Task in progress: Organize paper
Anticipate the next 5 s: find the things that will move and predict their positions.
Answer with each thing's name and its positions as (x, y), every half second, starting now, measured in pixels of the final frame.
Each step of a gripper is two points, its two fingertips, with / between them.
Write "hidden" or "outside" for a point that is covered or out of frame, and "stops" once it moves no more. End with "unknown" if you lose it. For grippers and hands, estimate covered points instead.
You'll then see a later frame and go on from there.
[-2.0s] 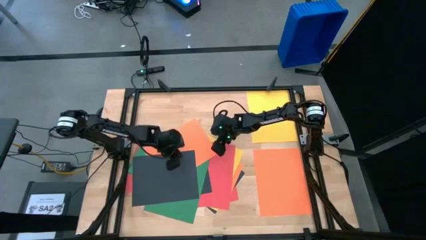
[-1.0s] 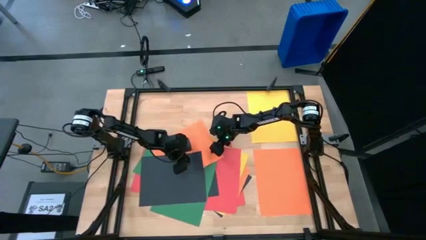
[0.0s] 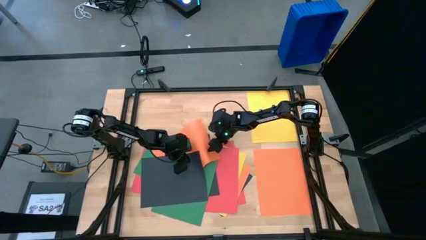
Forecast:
robot's right gripper: (208, 151)/(211, 147) (204, 153)/(206, 149) (208, 156)/(211, 151) (215, 159)/(218, 155) (214, 161)/(215, 154) (214, 160)/(215, 151) (212, 151)/(212, 142) (208, 149)/(209, 141) (208, 151)/(208, 144) (208, 148)/(208, 148) (208, 148)/(208, 148)

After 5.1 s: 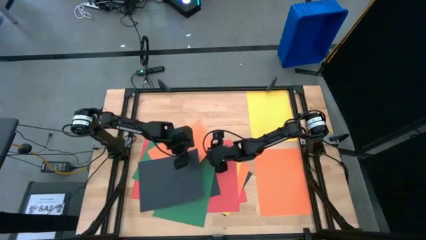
orange paper sheet: (185, 154) (185, 154) (185, 153) (185, 152) (186, 149) (187, 146) (190, 143) (197, 140) (203, 137) (205, 135) (206, 134)
robot's left gripper: (188, 155)/(189, 158) (199, 148)/(200, 151) (200, 149)/(202, 153) (201, 152)/(204, 161) (197, 150)/(201, 160) (199, 152)/(199, 154) (200, 150)/(200, 150) (205, 147)/(205, 147) (204, 143)/(204, 143) (207, 138)/(207, 138) (206, 136)/(206, 136)
robot's right gripper: (208, 149)/(208, 149) (208, 149)/(208, 149) (208, 147)/(208, 147) (208, 147)/(208, 147) (207, 147)/(207, 147) (207, 147)/(207, 147) (212, 145)/(212, 143) (222, 142)/(223, 136) (232, 145)/(234, 139) (230, 138)/(234, 137) (230, 131)/(234, 133)

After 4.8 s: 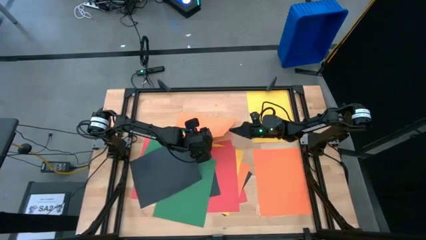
orange paper sheet: (206, 135) (207, 133) (209, 129) (211, 127) (211, 128) (212, 129) (218, 124) (224, 120) (228, 116) (229, 115) (233, 134)
robot's left gripper: (206, 137)/(206, 137) (212, 137)/(212, 137) (213, 139)/(213, 139) (214, 142)/(214, 142) (212, 137)/(212, 139) (203, 117)/(206, 124) (194, 120)/(196, 123) (191, 121)/(192, 123) (193, 118)/(194, 121) (195, 110)/(194, 115) (196, 110)/(194, 115)
robot's right gripper: (229, 131)/(233, 132) (230, 127)/(234, 131) (224, 130)/(225, 135) (224, 131)/(224, 133) (224, 135)/(224, 135) (224, 136)/(224, 136) (226, 131)/(226, 131) (229, 122)/(229, 122) (236, 113)/(236, 113) (235, 114)/(235, 114) (237, 131)/(237, 131)

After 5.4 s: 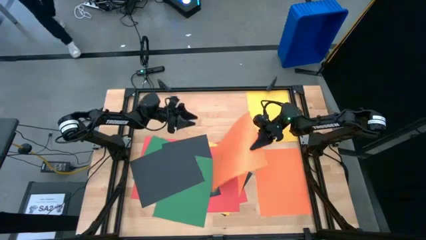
orange paper sheet: (237, 153) (243, 163) (244, 166) (244, 166) (244, 167) (244, 167) (243, 163) (242, 161) (245, 155) (240, 147) (238, 143)
robot's left gripper: (198, 118)/(196, 124) (217, 129)/(214, 135) (226, 144)/(220, 149) (226, 148)/(221, 154) (227, 156)/(222, 161) (231, 165)/(227, 168) (227, 162)/(227, 162) (227, 161)/(227, 161) (229, 156)/(229, 156) (233, 148)/(233, 148) (237, 141)/(237, 141)
robot's right gripper: (250, 150)/(250, 150) (256, 163)/(256, 163) (258, 167)/(258, 167) (257, 166)/(257, 166) (257, 166)/(257, 166) (257, 166)/(257, 166) (256, 163)/(256, 163) (254, 153)/(253, 153) (252, 133)/(250, 133) (255, 103)/(254, 102) (267, 91)/(266, 90)

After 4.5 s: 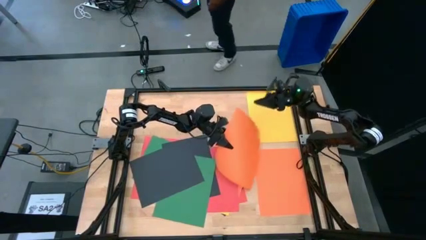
orange paper sheet: (240, 147) (238, 143) (245, 145) (253, 148) (262, 159) (278, 174) (277, 179) stops
robot's left gripper: (233, 148)/(233, 148) (237, 141)/(237, 141) (244, 137)/(244, 137) (252, 147)/(252, 147) (265, 160)/(265, 160) (277, 173)/(277, 173) (271, 177)/(271, 177) (269, 178)/(269, 178) (266, 179)/(266, 179) (268, 179)/(268, 179) (266, 181)/(270, 182)
robot's right gripper: (255, 103)/(254, 102) (267, 91)/(266, 90) (275, 100)/(277, 99) (286, 96)/(288, 95) stops

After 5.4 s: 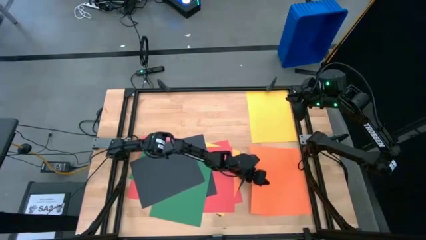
robot's left gripper: (265, 182)/(269, 183) (264, 178)/(269, 180) (258, 175)/(263, 178) (247, 172)/(252, 176) (246, 183)/(247, 187) (247, 188)/(247, 188) (250, 188)/(250, 188) (250, 186)/(250, 186) (250, 186)/(250, 186) (246, 189)/(246, 189) (246, 195)/(246, 195)
robot's right gripper: (286, 99)/(287, 97) (286, 99)/(287, 97) (286, 99)/(287, 97) (286, 99)/(287, 97) (284, 99)/(285, 98) (287, 115)/(287, 114) (287, 132)/(287, 132) (267, 160)/(267, 160) (280, 184)/(280, 184) (295, 193)/(295, 193) (309, 195)/(309, 195)

